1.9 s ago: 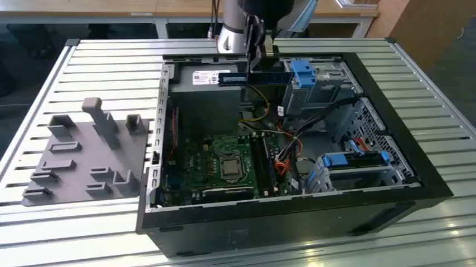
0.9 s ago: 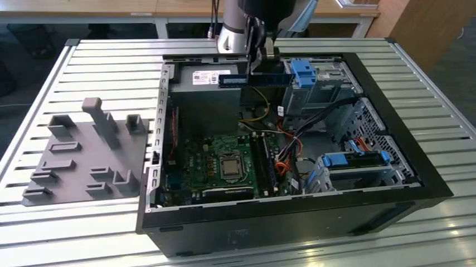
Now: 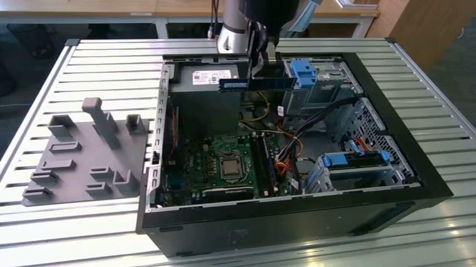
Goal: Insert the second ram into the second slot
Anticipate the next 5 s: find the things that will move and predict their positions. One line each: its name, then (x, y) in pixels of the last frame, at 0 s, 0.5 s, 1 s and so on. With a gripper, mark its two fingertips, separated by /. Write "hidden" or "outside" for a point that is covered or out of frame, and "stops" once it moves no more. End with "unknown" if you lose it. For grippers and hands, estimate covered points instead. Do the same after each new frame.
blue RAM stick: (257, 84) (257, 85) (258, 86) (258, 86) (258, 87) (259, 88) (259, 89) (259, 90) (259, 91) stops

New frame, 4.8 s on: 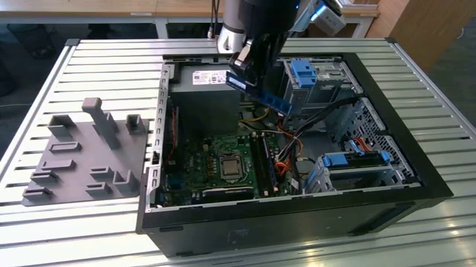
blue RAM stick: (259, 93) (259, 96) (259, 98) (259, 101) (259, 103) (259, 106) (259, 108) (259, 111) (258, 113) (258, 116) (257, 119)
gripper: (255, 92)/(254, 93) (255, 93)/(254, 94) (255, 95)/(254, 96) (255, 96)/(253, 97) (255, 98)/(253, 99) (255, 100)/(253, 101) (256, 103)/(254, 104) (256, 105)/(254, 105) stops

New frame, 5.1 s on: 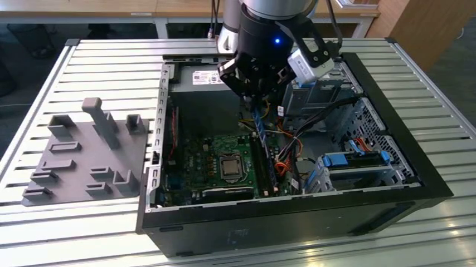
blue RAM stick: (257, 119) (257, 121) (258, 123) (258, 126) (258, 129) (259, 131) (260, 133) (261, 136) (261, 139) (261, 142) (261, 144)
gripper: (256, 108)/(254, 109) (256, 109)/(254, 109) (257, 110)/(255, 111) (259, 113)/(257, 113) (259, 115)/(257, 115) (259, 118)/(257, 118) (260, 120)/(258, 120) (261, 122)/(259, 122) (261, 125)/(260, 125) (261, 129)/(259, 129) (261, 132)/(259, 132)

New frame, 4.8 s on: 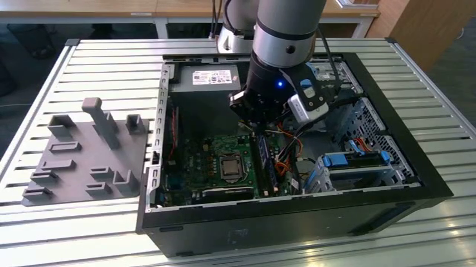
blue RAM stick: (261, 144) (261, 144) (262, 145) (262, 146) (262, 148) (262, 150) (263, 152) (262, 154) (262, 155) stops
gripper: (261, 132)/(259, 132) (261, 132)/(259, 132) (261, 133)/(259, 133) (261, 135)/(259, 135) (261, 138)/(259, 138) (262, 140)/(260, 140) (261, 143)/(260, 143) (261, 143)/(259, 143) (261, 144)/(260, 144) (261, 147)/(259, 147) (261, 149)/(259, 149)

